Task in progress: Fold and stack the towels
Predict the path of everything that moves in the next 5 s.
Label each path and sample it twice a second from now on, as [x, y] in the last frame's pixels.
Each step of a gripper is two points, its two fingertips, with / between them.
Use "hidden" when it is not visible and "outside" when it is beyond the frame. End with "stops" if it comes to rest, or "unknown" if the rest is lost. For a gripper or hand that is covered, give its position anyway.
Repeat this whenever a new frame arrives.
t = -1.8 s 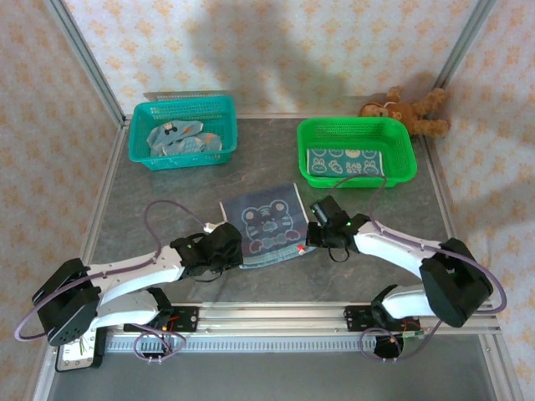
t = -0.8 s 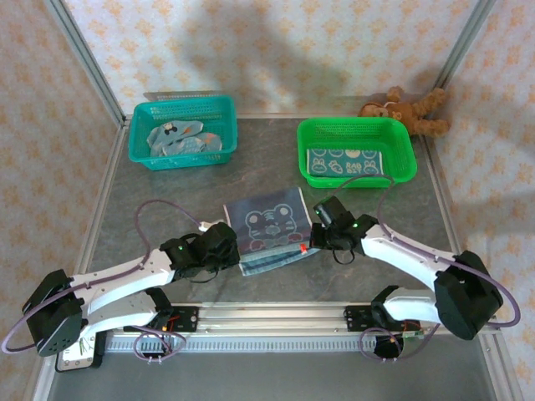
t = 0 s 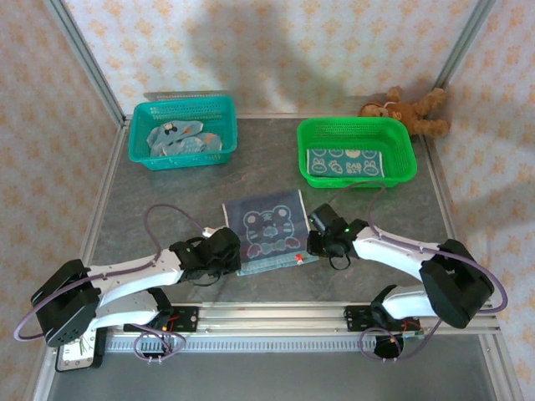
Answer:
dark blue bear towel: [268, 232] [268, 232] [271, 234] [274, 237] [276, 242] [276, 242] [267, 246] [257, 249] [257, 249] [256, 248] [254, 237]
robot's left gripper: [237, 262]/[237, 262] [237, 261]/[237, 261] [239, 258]/[239, 258] [240, 263]/[240, 263] [230, 276]/[240, 273] [245, 251]/[248, 251] [230, 259]/[230, 259] [213, 224]/[219, 222] [209, 220]/[217, 218] [211, 220]/[214, 219] [213, 205]/[213, 205]
robot's right gripper: [312, 247]/[318, 247] [315, 247]/[315, 248] [319, 244]/[319, 244] [322, 250]/[322, 250] [321, 263]/[326, 264] [311, 247]/[314, 247] [291, 251]/[293, 251] [289, 218]/[294, 218] [291, 207]/[298, 208] [288, 207]/[290, 208] [288, 197]/[288, 197]

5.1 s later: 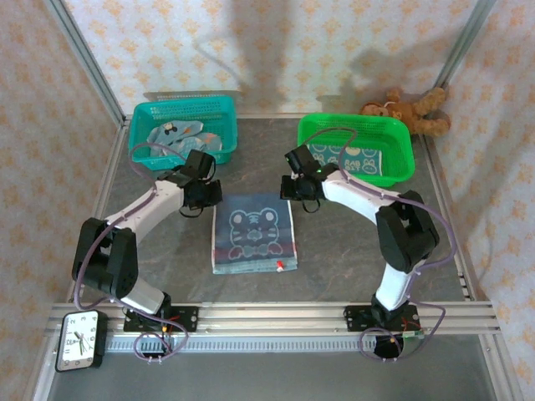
dark blue bear towel: [253, 234] [252, 241] [252, 247] [252, 246] [252, 246] [252, 246] [251, 248] [250, 251] stops
robot's left gripper: [214, 199]/[214, 199] [206, 218]/[206, 218] [193, 237]/[212, 232] [198, 242]/[208, 238] [207, 242]/[213, 239] [210, 242]/[210, 242] [209, 235]/[209, 235] [211, 252]/[211, 252] [206, 272]/[211, 269] [202, 268]/[215, 261] [207, 266]/[214, 263]
robot's right gripper: [288, 193]/[288, 193] [286, 211]/[286, 211] [283, 230]/[297, 229] [286, 232]/[294, 232] [285, 237]/[291, 237] [288, 236]/[288, 236] [291, 228]/[291, 228] [295, 237]/[295, 237] [293, 255]/[295, 255] [290, 251]/[300, 251] [280, 246]/[295, 247]

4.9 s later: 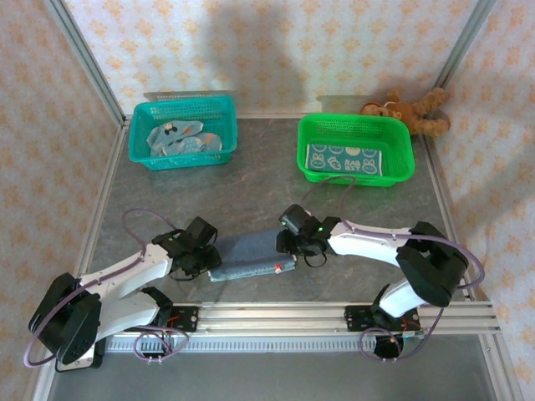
dark blue bear towel: [250, 254] [249, 254] [250, 252] [274, 199] [287, 165] [302, 147] [314, 146] [321, 149] [331, 153] [336, 158] [334, 155]
robot's left gripper: [206, 266]/[216, 262] [206, 267]/[214, 263] [198, 258]/[224, 246] [196, 251]/[222, 238] [194, 247]/[220, 234] [194, 240]/[221, 227] [197, 238]/[224, 226] stops
robot's right gripper: [282, 245]/[296, 246] [285, 250]/[290, 250] [287, 237]/[287, 237] [298, 175]/[298, 175] [306, 137]/[306, 137] [327, 126]/[327, 126] [347, 135]/[347, 135] [360, 142]/[360, 142] [362, 147]/[362, 147] [363, 150]/[364, 150] [359, 139]/[360, 139]

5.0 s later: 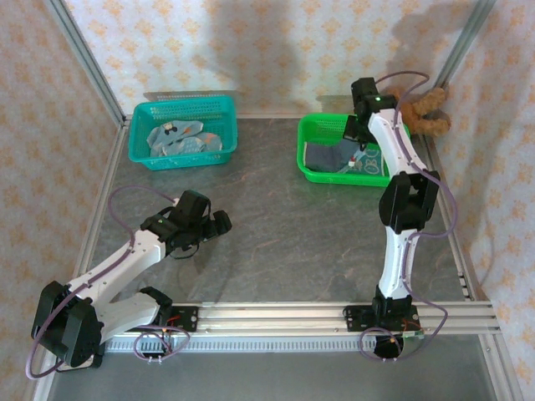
dark blue bear towel: [334, 155] [335, 152] [338, 150] [344, 156] [347, 159] stops
robot's left gripper: [198, 236]/[225, 224] [198, 236]/[225, 224] [199, 237]/[226, 224] [199, 237]/[226, 224] [199, 237]/[226, 224] [191, 203]/[219, 191] [173, 150]/[198, 136] [177, 138]/[200, 127] [176, 141]/[200, 134] [179, 154]/[199, 150] [191, 147]/[191, 147]
robot's right gripper: [359, 140]/[360, 140] [360, 132]/[360, 132] [363, 130]/[363, 130] [364, 138]/[367, 139] [358, 136]/[375, 140] [344, 150]/[373, 160] [319, 157]/[348, 168] [324, 159]/[353, 170] [325, 163]/[354, 175] [322, 165]/[351, 177] [320, 165]/[349, 178]

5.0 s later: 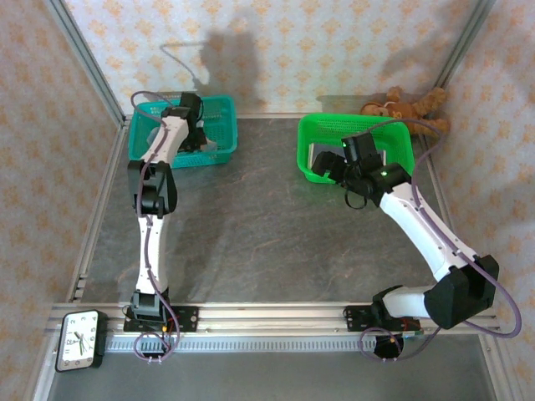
striped polka-dot towel: [181, 138] [216, 166] [251, 194] [275, 224] [273, 236] [267, 237] [266, 237] [265, 236] [265, 236] [265, 235] [271, 221]
robot's left gripper: [191, 147]/[191, 147] [194, 106]/[195, 105] [248, 162]/[249, 162] [274, 217]/[278, 218] [258, 223]/[276, 224] [230, 237]/[248, 235] [230, 236]/[247, 234] [238, 232]/[251, 231] [233, 227]/[249, 225] [220, 225]/[237, 220] [221, 232]/[238, 228]
robot's right gripper: [320, 165]/[349, 178] [317, 172]/[345, 185] [322, 179]/[349, 191] [323, 187]/[350, 199] [318, 202]/[343, 213] [290, 234]/[297, 235] [291, 229]/[291, 229] [288, 227]/[298, 228] [279, 263]/[290, 262] [280, 261]/[280, 261] [290, 196]/[291, 196]

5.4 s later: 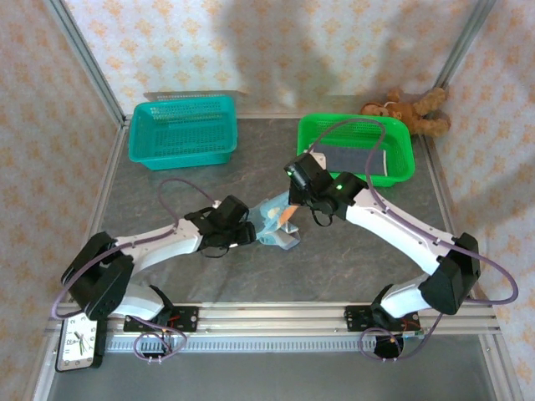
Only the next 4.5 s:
striped polka-dot towel: [274, 220] [277, 216] [281, 219] [280, 219] [272, 213] [250, 165] [245, 144] [244, 152] [248, 172] [260, 191]
robot's left gripper: [235, 238]/[250, 235] [243, 220]/[256, 217] [250, 216]/[258, 214] [252, 217]/[252, 217] [233, 203]/[233, 203] [209, 126]/[209, 126] [188, 95]/[188, 95] [184, 110]/[184, 110] [166, 131]/[166, 131] [200, 136]/[200, 136]
robot's right gripper: [302, 189]/[303, 189] [305, 197]/[305, 197] [319, 218]/[319, 218] [318, 220]/[318, 220] [311, 208]/[312, 208] [303, 142]/[303, 142] [295, 97]/[296, 97] [301, 101]/[301, 101] [303, 123]/[303, 123] [297, 124]/[297, 124]

